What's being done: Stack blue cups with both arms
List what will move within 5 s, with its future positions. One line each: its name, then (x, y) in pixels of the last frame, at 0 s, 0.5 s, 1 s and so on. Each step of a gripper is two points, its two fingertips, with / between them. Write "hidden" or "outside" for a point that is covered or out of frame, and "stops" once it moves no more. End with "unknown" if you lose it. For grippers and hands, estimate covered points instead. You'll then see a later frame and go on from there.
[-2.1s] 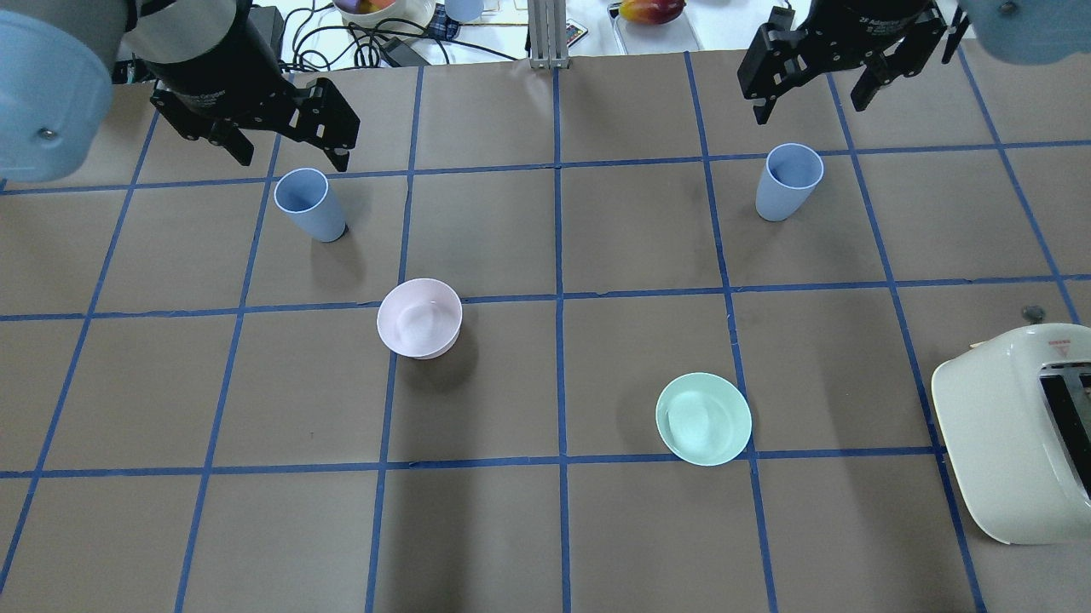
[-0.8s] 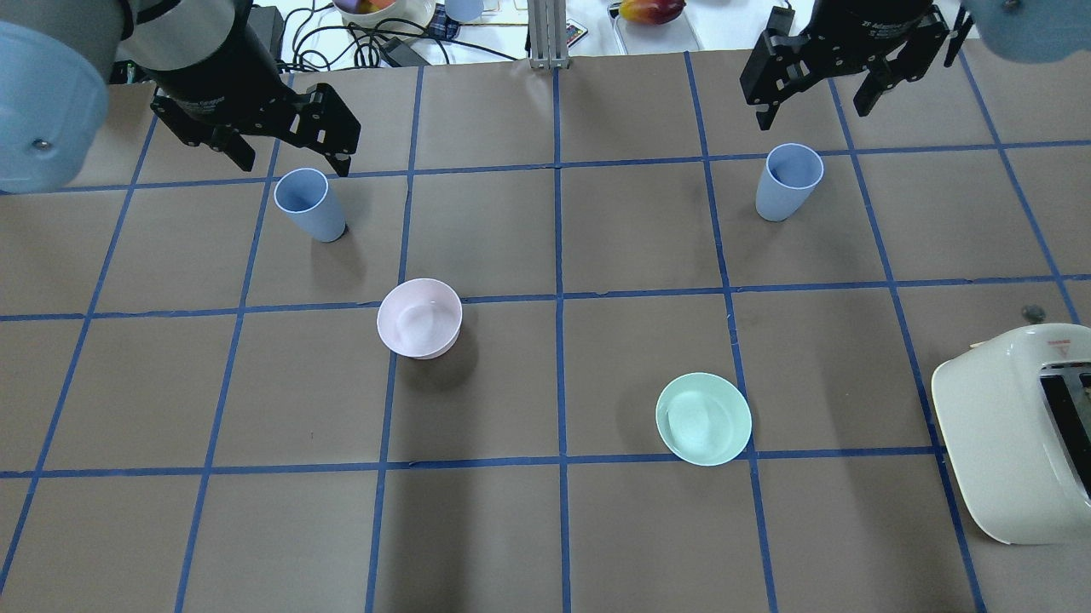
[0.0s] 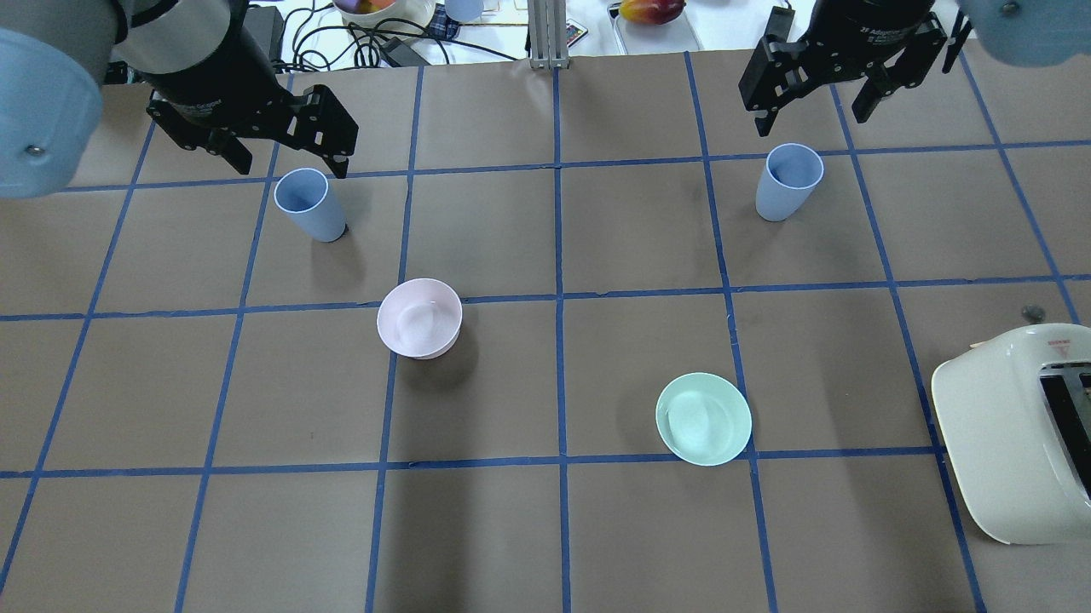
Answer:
blue cup: (310, 204) (310, 204) (310, 204) (310, 204) (310, 204) (310, 204) (308, 205) (304, 207) (344, 192) (431, 208) (530, 234)
robot's left gripper: (253, 167)/(341, 170) (252, 167)/(340, 171) (253, 167)/(341, 170) (253, 165)/(340, 168) (273, 159)/(347, 167) (295, 172)/(355, 178) (315, 195)/(365, 200) (326, 205)/(331, 206) (348, 190)/(351, 190) (479, 181)/(482, 182) (565, 224)/(568, 224)
robot's right gripper: (763, 129)/(853, 117) (763, 131)/(852, 119) (764, 130)/(853, 118) (765, 130)/(854, 118) (765, 130)/(853, 119) (764, 131)/(853, 120) (765, 133)/(853, 122) (806, 151)/(889, 146) (825, 144)/(900, 139) (808, 112)/(873, 108) (796, 133)/(855, 130)

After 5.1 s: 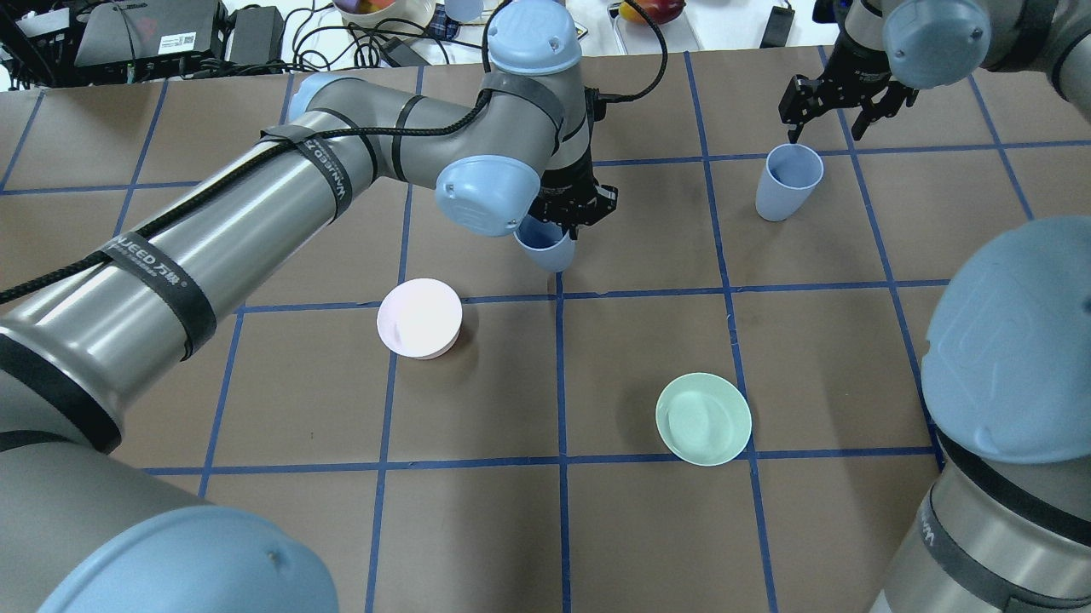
blue cup: (545, 238) (562, 255) (575, 260) stops
blue cup: (788, 180) (788, 180) (787, 180) (781, 174) (749, 156) (644, 151) (585, 176) (580, 198) (580, 206) (578, 213) (574, 225)
robot's left gripper: (570, 231)/(573, 231) (583, 249)/(590, 249) (561, 246)/(607, 248) (509, 183)/(581, 182) (423, 151)/(509, 149) (336, 205)/(422, 201) (246, 158)/(333, 157) (233, 158)/(321, 157) stops
robot's right gripper: (795, 138)/(853, 135) (790, 158)/(846, 156) (799, 169)/(828, 168) (812, 169)/(815, 169) (779, 145)/(782, 145) (673, 143)/(676, 143) (613, 165)/(616, 165) (610, 193)/(613, 193) (611, 199)/(614, 199) (609, 211)/(613, 211) (607, 214)/(611, 214)

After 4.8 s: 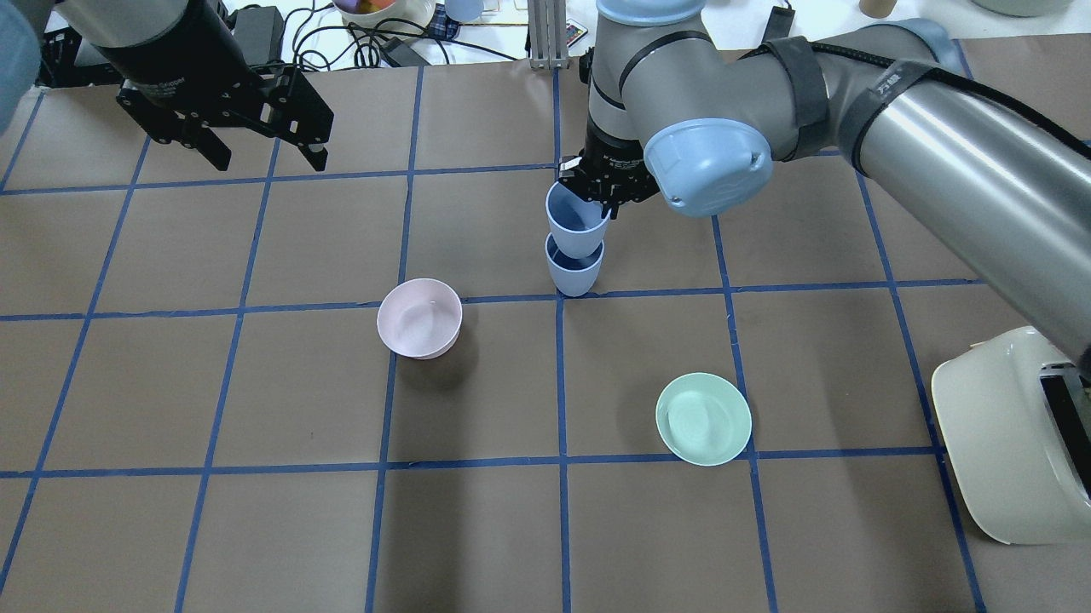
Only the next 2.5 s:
robot's right gripper: (608, 213)/(611, 213) (603, 216)/(614, 216) (599, 198)/(646, 196) (706, 134)/(780, 125) (765, 140)/(851, 129) (758, 141)/(844, 131)

